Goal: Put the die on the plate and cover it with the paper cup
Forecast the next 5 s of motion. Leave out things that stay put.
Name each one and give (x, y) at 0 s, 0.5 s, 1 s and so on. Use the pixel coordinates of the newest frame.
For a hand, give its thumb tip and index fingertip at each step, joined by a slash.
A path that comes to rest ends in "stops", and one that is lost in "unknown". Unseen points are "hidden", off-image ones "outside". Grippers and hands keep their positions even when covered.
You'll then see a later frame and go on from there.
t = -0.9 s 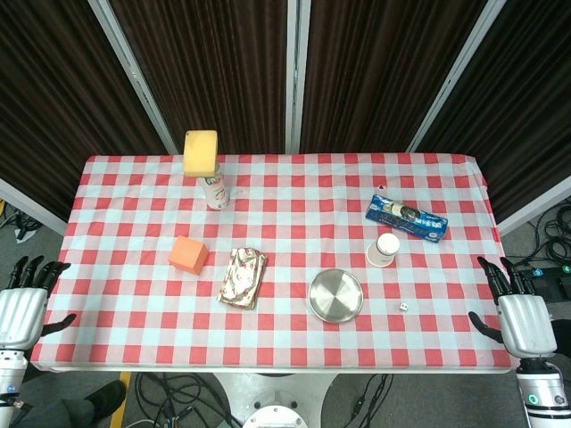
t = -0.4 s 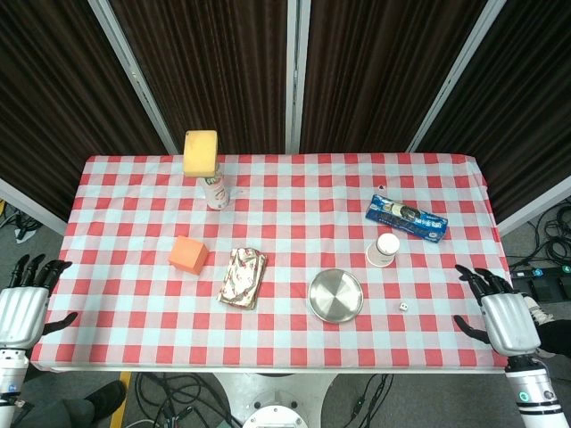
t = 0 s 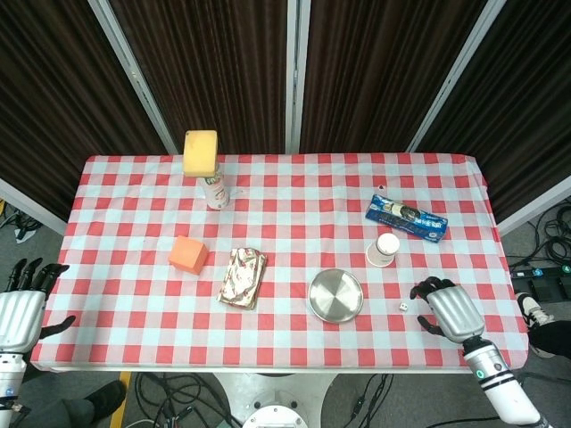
small white die: (403, 307) (403, 307) (403, 305) (357, 301) (328, 299) (330, 292) (330, 292) (330, 292) hidden hidden hidden
white paper cup: (383, 250) (383, 250) (383, 250) (383, 250) (383, 250) (383, 250) (383, 250) (362, 275) (341, 295) (335, 288) (336, 284)
right robot hand: (418, 317)/(411, 297) (407, 314)/(402, 301) (404, 311)/(400, 300) (361, 305)/(355, 295) (344, 304)/(316, 265) (392, 268)/(388, 219) (386, 262)/(385, 230) (366, 286)/(359, 260) (344, 307)/(333, 284) (338, 299)/(327, 276) (341, 293)/(329, 271)

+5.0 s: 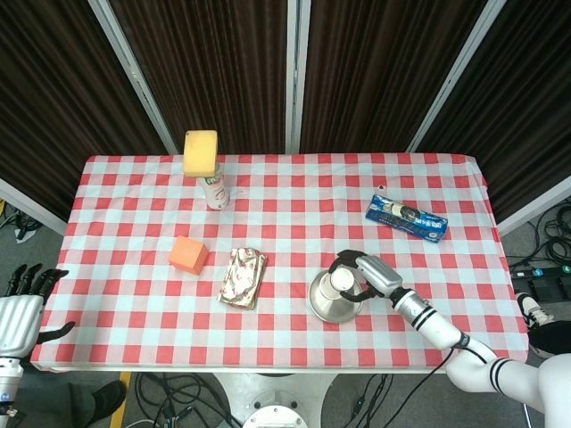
white paper cup: (336, 284) (338, 292) (337, 296) (336, 292) (333, 294) (332, 296) (331, 302) (329, 306) (326, 307) (325, 305) (334, 277)
round metal plate: (335, 295) (337, 296) (337, 297) (337, 296) (334, 297) (332, 301) (330, 307) (328, 308) (326, 308) (327, 306) (327, 303)
right robot hand: (341, 293)/(329, 271) (340, 304)/(327, 283) (338, 309)/(324, 288) (336, 305)/(323, 283) (334, 308)/(320, 285) (334, 309)/(319, 288) (333, 315)/(318, 295) (330, 319)/(316, 299) (328, 320)/(313, 300) (327, 319)/(313, 297) (338, 288)/(326, 266)

